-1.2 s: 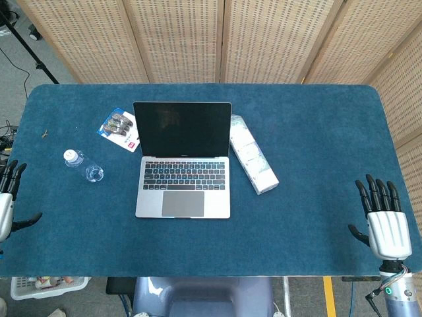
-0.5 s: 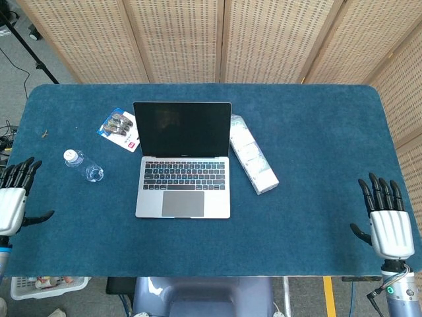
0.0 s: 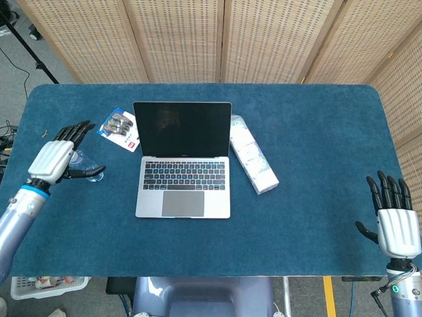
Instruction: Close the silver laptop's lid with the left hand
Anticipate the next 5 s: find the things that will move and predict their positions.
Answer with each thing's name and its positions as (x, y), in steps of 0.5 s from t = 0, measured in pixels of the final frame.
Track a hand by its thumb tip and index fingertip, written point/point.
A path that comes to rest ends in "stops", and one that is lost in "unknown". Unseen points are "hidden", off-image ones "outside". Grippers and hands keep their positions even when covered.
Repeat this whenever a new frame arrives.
silver laptop: (183, 160) (183, 160) (183, 160) (183, 160) (183, 163) (186, 173) (188, 187) (186, 194) stops
left robot hand: (105, 167)/(94, 125) (143, 109)/(134, 81) (177, 98)/(168, 78) (188, 104)/(176, 94) (191, 104)/(177, 107) (198, 116)/(184, 118) (203, 141)/(187, 139) (197, 166)/(179, 165) (193, 185)/(175, 185) (192, 188)/(174, 192) (191, 187)/(174, 195)
right robot hand: (357, 223)/(369, 177) (364, 219)/(378, 174) (368, 217)/(384, 172) (369, 217)/(386, 172) (368, 217)/(384, 172) (367, 218)/(383, 173) (366, 218)/(381, 173) stops

